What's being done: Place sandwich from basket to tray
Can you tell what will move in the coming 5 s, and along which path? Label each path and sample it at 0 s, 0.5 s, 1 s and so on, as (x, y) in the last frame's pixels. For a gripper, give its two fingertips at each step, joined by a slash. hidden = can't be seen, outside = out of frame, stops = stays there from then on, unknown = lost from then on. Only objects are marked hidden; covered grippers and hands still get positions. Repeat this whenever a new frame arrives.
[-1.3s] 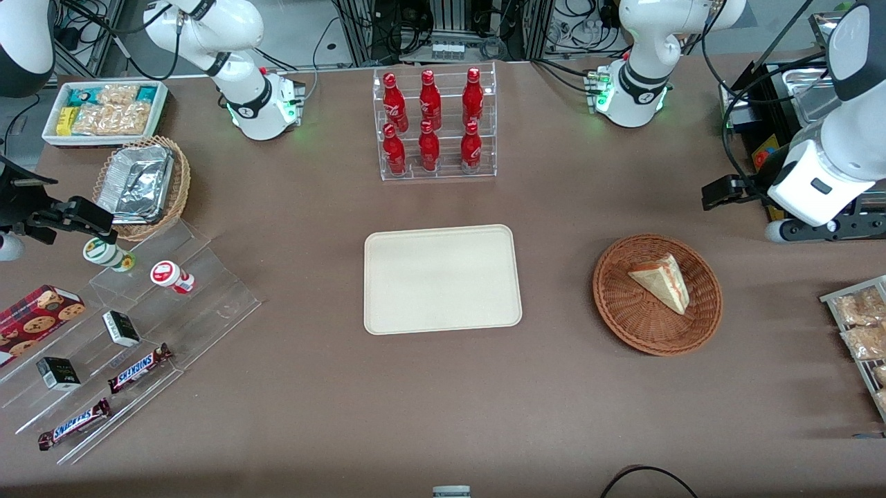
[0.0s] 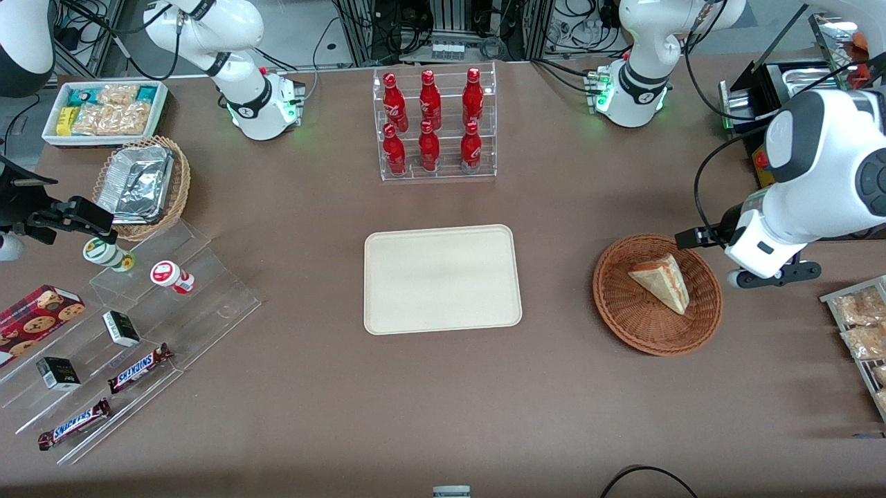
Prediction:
triangular sandwich: (662, 282) (662, 282) (662, 282) (662, 282) (662, 282) (662, 281) (664, 276) (637, 268) (560, 270) (512, 272) (465, 273)
gripper: (681, 245)/(726, 238) (673, 259)/(714, 251) (667, 274)/(701, 257) (666, 285)/(689, 258) (656, 284)/(677, 257) (655, 280)/(669, 262) (660, 267)/(667, 260) (636, 256)/(641, 252) (557, 248)/(563, 246) (486, 253)/(492, 252) (450, 251)/(456, 250)

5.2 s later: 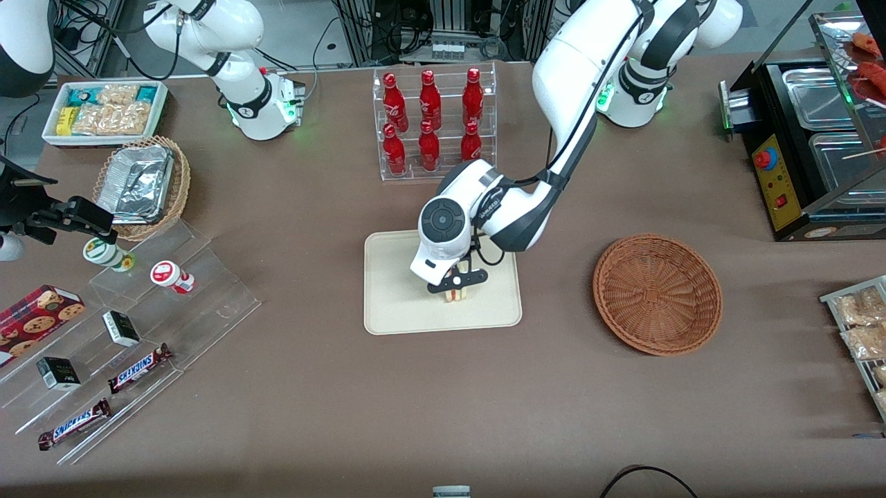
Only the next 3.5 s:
gripper: (449, 256)/(455, 254) (449, 263)/(455, 261) (448, 267)/(454, 265) (435, 272)/(462, 263) (431, 260)/(469, 250) (472, 257)/(515, 254) (549, 261)/(595, 261) (629, 236)/(679, 238)

